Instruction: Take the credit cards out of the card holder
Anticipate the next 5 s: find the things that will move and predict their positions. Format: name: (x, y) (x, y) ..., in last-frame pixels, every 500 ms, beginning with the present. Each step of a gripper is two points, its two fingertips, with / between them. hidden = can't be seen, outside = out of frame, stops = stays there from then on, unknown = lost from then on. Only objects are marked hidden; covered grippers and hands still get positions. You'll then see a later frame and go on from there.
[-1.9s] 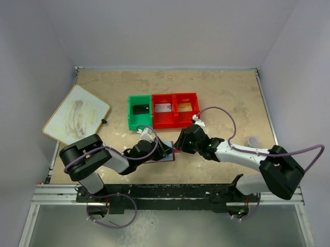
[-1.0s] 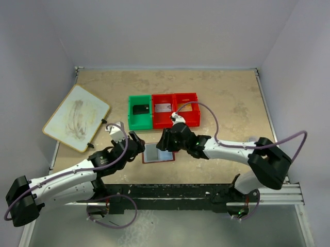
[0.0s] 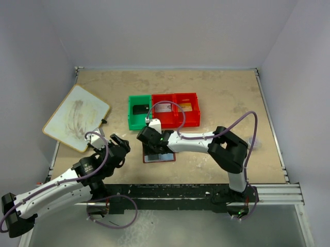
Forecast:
robot's left gripper: (117, 148)/(127, 141) (117, 148)/(127, 141) (125, 148)/(135, 142) (144, 155)/(150, 152) (150, 155)/(154, 154) (159, 154)/(163, 153) (167, 152)/(171, 151) (164, 149)/(170, 148) (145, 151)/(152, 149) (146, 152)/(153, 150) (150, 154)/(154, 154)
robot's right gripper: (148, 150)/(159, 148) (148, 150)/(158, 148) (149, 149)/(158, 148) (149, 148)/(158, 149) (149, 148)/(157, 149) (150, 145)/(161, 146) (162, 140)/(174, 142) (166, 142)/(178, 144) (156, 149)/(164, 149) (155, 151)/(162, 151) (158, 151)/(162, 152)

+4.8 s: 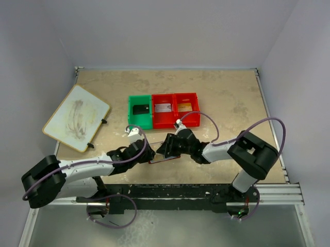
red card holder: (164, 152) (165, 154) (166, 155) (167, 155) (167, 156) (168, 156) stops
gold credit card: (157, 154) (158, 154) (159, 154) (160, 154) (160, 154) (161, 155) (162, 156) (163, 156) (163, 156) (165, 156) (167, 156)
robot's left gripper: (150, 153)/(154, 152) (152, 155)/(154, 155) (154, 156)/(155, 156) (154, 156)/(155, 156) (155, 156)/(155, 156) (156, 157)/(157, 157) (157, 158)/(158, 158) stops
robot's right gripper: (157, 152)/(162, 152) (162, 154)/(164, 155) (162, 156)/(164, 157) (162, 156)/(163, 157) (164, 157)/(164, 157) (166, 157)/(166, 157) (168, 157)/(168, 157) (167, 158)/(167, 158) (170, 155)/(170, 155) (168, 156)/(170, 157) (168, 155)/(168, 155)

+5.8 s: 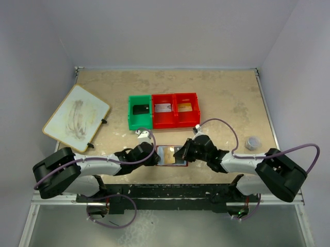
gold credit card: (169, 155) (170, 155) (170, 155) (170, 155) (170, 155) (172, 155) (173, 155) (180, 148) (188, 124) (186, 109) (183, 109)
robot's left gripper: (159, 159)/(160, 158) (163, 153)/(166, 152) (165, 155)/(167, 155) (164, 156)/(165, 156) (164, 157)/(165, 156) (164, 157)/(165, 157) (164, 157)/(165, 157) (161, 157)/(163, 157) (150, 148)/(160, 148) (143, 150)/(155, 150) (135, 151)/(148, 150)
robot's right gripper: (174, 154)/(174, 154) (175, 155)/(175, 155) (175, 156)/(175, 156) (172, 155)/(173, 155) (171, 155)/(171, 155) (173, 155)/(174, 155) (173, 155)/(173, 155) (181, 148)/(181, 148) (189, 126)/(189, 126) (192, 104)/(192, 104) (190, 105)/(190, 105)

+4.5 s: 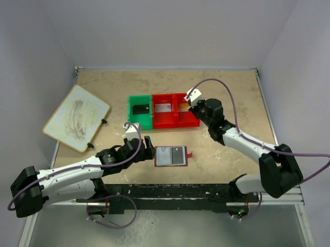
robot's left gripper: (143, 150)/(155, 150) (135, 151)/(148, 150) (130, 152)/(144, 150) (128, 151)/(142, 149) (124, 149)/(138, 147) (124, 150)/(138, 148) (125, 150)/(139, 147) (126, 150)/(139, 147) (126, 150)/(140, 147) (125, 150)/(139, 147) (130, 149)/(144, 147)
robot's right gripper: (192, 103)/(192, 103) (190, 105)/(190, 105) (187, 106)/(187, 106) (185, 104)/(185, 104) (184, 107)/(185, 104) (184, 109)/(185, 104) (186, 101)/(186, 101) (186, 113)/(186, 113) (182, 110)/(183, 110) (181, 111)/(182, 111) (183, 106)/(188, 106)

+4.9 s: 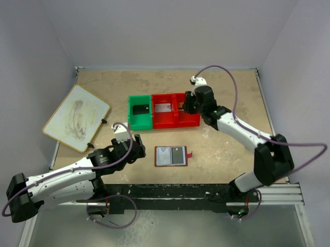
robot's left gripper: (130, 149)/(144, 147) (148, 141)/(163, 141) (163, 141)/(175, 143) (161, 147)/(173, 150) (159, 158)/(170, 159) (164, 167)/(174, 167) (157, 160)/(169, 161) (159, 151)/(167, 152) (159, 149)/(165, 150) (159, 152)/(163, 153) (159, 153)/(162, 153)
robot's right gripper: (183, 106)/(188, 105) (177, 152)/(182, 151) (178, 165)/(183, 165) (177, 161)/(182, 162) (175, 151)/(181, 152) (167, 144)/(172, 143) (175, 144)/(180, 145) (169, 153)/(172, 155) (168, 155)/(170, 157) (168, 156)/(170, 158) (169, 157)/(169, 157)

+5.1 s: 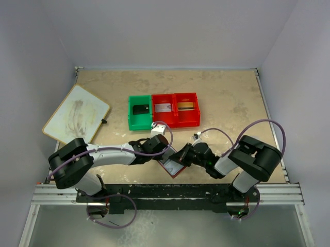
red card holder: (171, 160) (171, 160) (171, 160) (171, 160) (168, 160) (161, 160) (158, 160) stops
robot's left gripper: (159, 153)/(161, 153) (159, 153)/(161, 154) (159, 153)/(161, 154) (158, 154)/(160, 154) (156, 154)/(159, 155) (153, 148)/(158, 149) (149, 155)/(154, 155) (145, 159)/(147, 160) stops
robot's right gripper: (169, 157)/(169, 157) (170, 157)/(171, 158) (170, 157)/(170, 158) (169, 158)/(169, 158) (170, 161)/(170, 161) (161, 157)/(161, 157) (156, 159)/(157, 159) (156, 159)/(158, 159) (156, 158)/(157, 159) (154, 160)/(155, 160) (155, 161)/(156, 161)

